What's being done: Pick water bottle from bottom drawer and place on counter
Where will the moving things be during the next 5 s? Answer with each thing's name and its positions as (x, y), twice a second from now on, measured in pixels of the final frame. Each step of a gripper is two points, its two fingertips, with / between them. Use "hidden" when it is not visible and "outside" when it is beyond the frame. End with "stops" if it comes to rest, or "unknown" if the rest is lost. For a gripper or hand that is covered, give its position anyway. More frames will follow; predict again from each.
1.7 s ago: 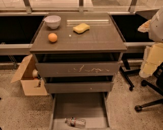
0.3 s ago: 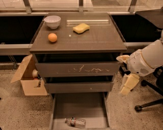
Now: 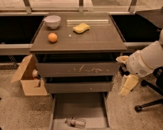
robot gripper: (116, 59)/(121, 96) (104, 69)/(108, 103) (96, 77)/(99, 108) (91, 83)/(94, 112) (90, 86)/(92, 115) (88, 93)/(90, 119) (86, 96)/(89, 121) (85, 98)/(87, 121) (83, 99)/(84, 121) (80, 100)/(80, 121) (78, 101)/(77, 122)

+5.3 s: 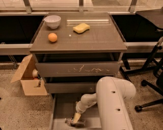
clear plastic water bottle: (75, 122) (75, 122) (75, 122) (75, 121) (74, 118) (74, 118) (75, 118) (77, 112) (78, 112) (79, 111) (80, 109)
robot gripper: (76, 102)/(74, 123) (75, 103)/(73, 124) (75, 105)/(73, 125) (75, 108)/(74, 125) (75, 113)/(74, 123) (75, 113)/(74, 122) (76, 113)/(75, 122) (77, 108)/(76, 117) (77, 108)/(77, 118) (78, 107)/(78, 117) (79, 105)/(80, 115)

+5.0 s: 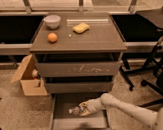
clear plastic water bottle: (80, 109) (82, 111) (82, 109) (81, 103) (81, 94) (86, 88) (92, 83) (97, 76) (101, 69) (103, 58) (103, 43)
robot gripper: (79, 105)/(80, 115) (81, 106)/(83, 117) (80, 104)/(83, 115) (79, 97)/(82, 108) (79, 88)/(84, 100) (85, 81)/(90, 94) (90, 75)/(96, 88) (95, 68)/(100, 82) (100, 61)/(105, 75) (101, 50)/(106, 64) (102, 35)/(107, 49)

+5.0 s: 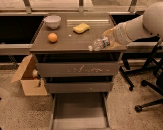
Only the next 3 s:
clear plastic water bottle: (103, 43) (100, 33) (98, 31) (97, 28) (95, 26) stops
robot gripper: (102, 35)/(107, 49) (101, 25)/(105, 39) (99, 23)/(103, 37) (97, 20)/(101, 34) (96, 19)/(98, 32) (96, 20)/(98, 33) (96, 20)/(97, 34)

